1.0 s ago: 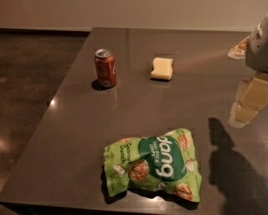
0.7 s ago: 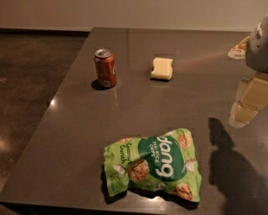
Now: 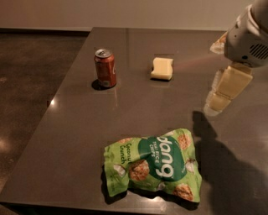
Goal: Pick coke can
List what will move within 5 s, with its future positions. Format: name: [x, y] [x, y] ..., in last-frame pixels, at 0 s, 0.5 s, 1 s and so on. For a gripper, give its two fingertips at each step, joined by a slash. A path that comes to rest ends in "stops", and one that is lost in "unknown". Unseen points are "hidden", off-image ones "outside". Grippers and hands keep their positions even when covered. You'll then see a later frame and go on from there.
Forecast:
red coke can: [106, 68] [106, 68] [106, 68] [106, 68] [106, 68] [106, 68] [106, 68] [106, 68] [106, 68] [108, 66] [110, 59]
robot gripper: [210, 113]/[211, 50] [174, 105]/[184, 45] [138, 97]/[156, 41] [111, 89]/[135, 39] [100, 80]/[126, 38] [95, 78]/[121, 40] [92, 76]/[119, 42] [91, 74]/[117, 43] [90, 72]/[116, 44] [98, 68]/[110, 57] [100, 61]/[112, 50]

